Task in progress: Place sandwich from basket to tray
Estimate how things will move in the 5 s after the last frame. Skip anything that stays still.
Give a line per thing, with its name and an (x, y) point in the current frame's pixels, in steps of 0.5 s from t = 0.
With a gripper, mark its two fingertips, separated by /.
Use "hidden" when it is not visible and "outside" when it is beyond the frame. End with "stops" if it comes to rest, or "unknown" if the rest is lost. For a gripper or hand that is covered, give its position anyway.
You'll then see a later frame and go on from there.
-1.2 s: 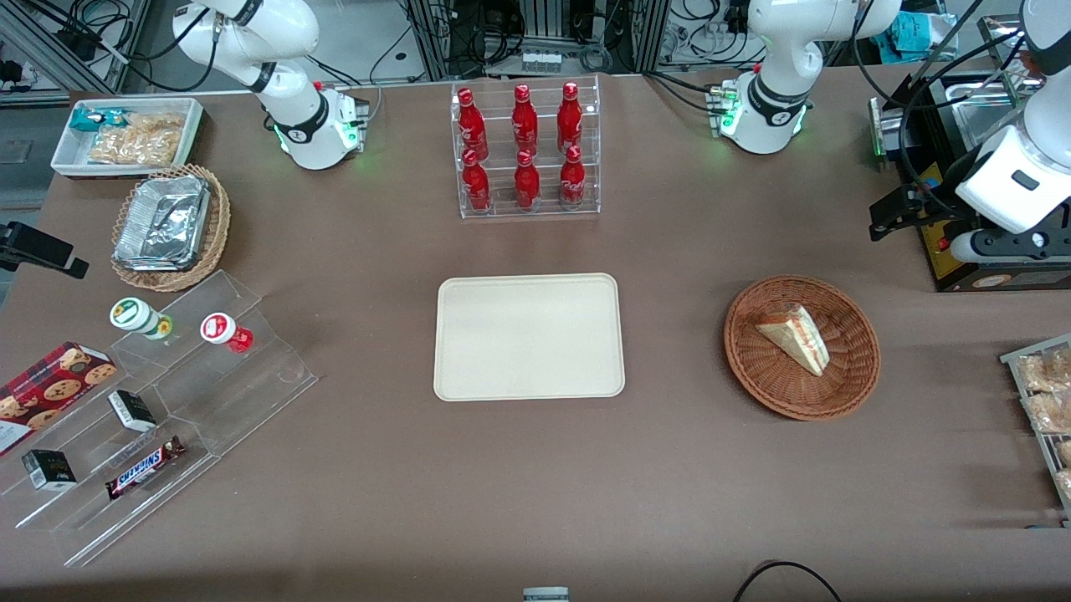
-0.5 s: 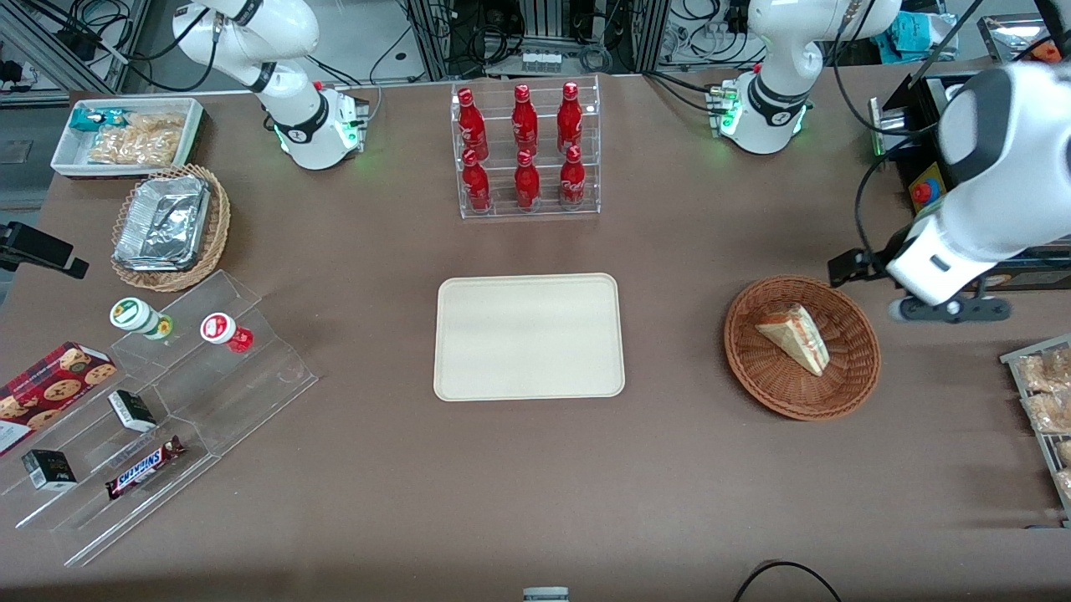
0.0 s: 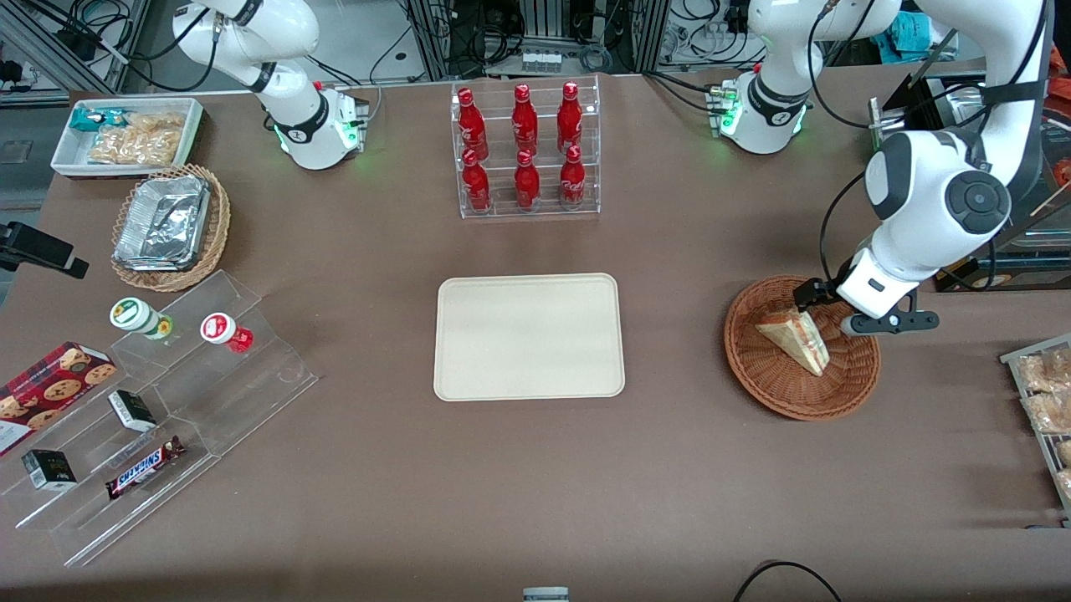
wrapped triangular sandwich: (797, 338) (797, 338) (797, 338) (797, 338) (778, 331) (706, 330) (622, 336) (558, 336) (542, 338) (529, 339) (529, 339)
gripper: (802, 308)/(851, 305) (799, 324)/(837, 303) (791, 341)/(812, 306) (784, 336)/(798, 313) (784, 312)/(790, 308) (706, 313)/(713, 311) (612, 314)/(620, 313) (554, 316)/(561, 315) (526, 320)/(532, 319) (511, 325)/(539, 320) (540, 319)/(585, 308)

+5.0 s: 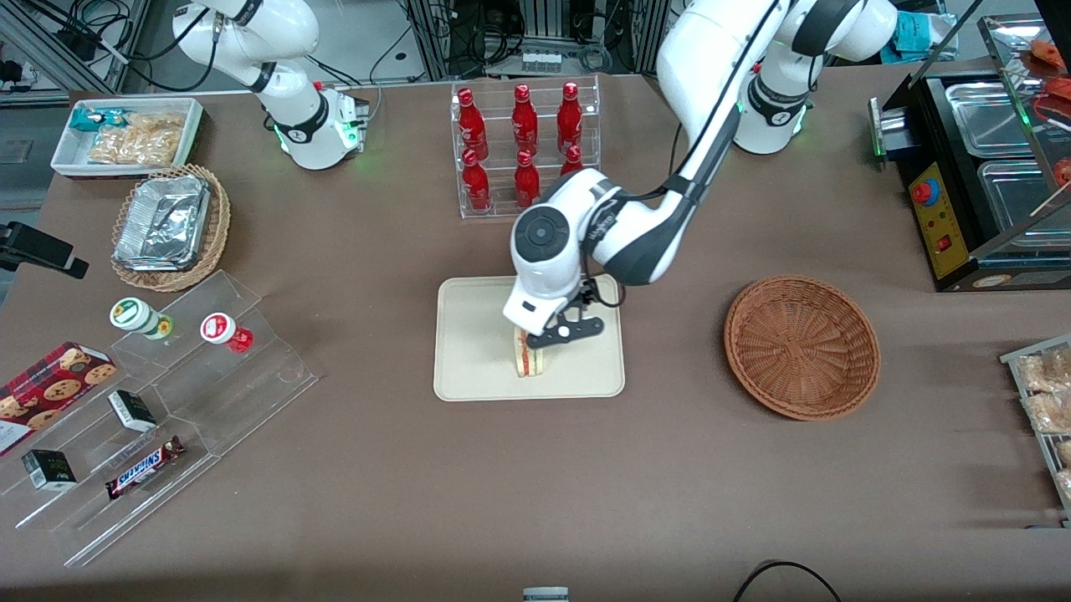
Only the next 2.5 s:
gripper: (538, 318)/(583, 307) (598, 325)/(645, 313) (680, 301)/(732, 294) (742, 243)/(802, 242) (783, 241)/(845, 238) (825, 232)/(887, 233)

